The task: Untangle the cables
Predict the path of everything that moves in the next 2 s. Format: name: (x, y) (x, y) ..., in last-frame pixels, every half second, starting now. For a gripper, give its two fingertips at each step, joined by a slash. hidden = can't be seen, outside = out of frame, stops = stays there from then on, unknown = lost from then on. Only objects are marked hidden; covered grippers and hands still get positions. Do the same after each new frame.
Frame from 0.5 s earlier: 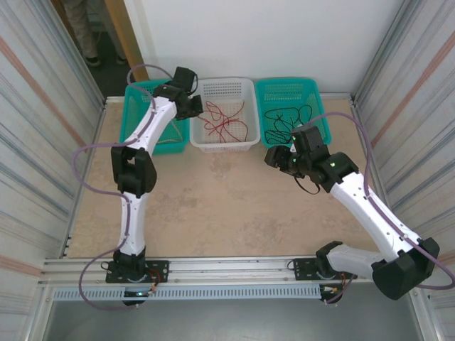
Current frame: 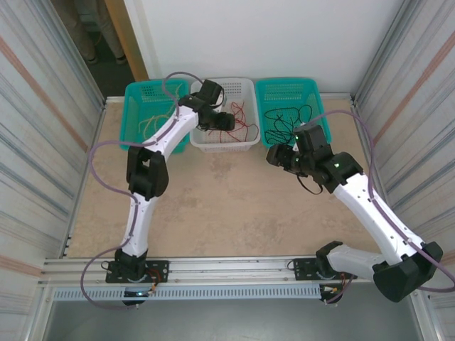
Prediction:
robot's left gripper: (216, 125)/(231, 126) (177, 108)/(205, 114) (120, 180)/(147, 178) (125, 166)/(150, 164) (138, 160)/(162, 161)
robot's right gripper: (271, 155)/(286, 161) (294, 135)/(318, 145) (334, 166)/(358, 180) (317, 163)/(341, 171) (307, 156)/(331, 160)

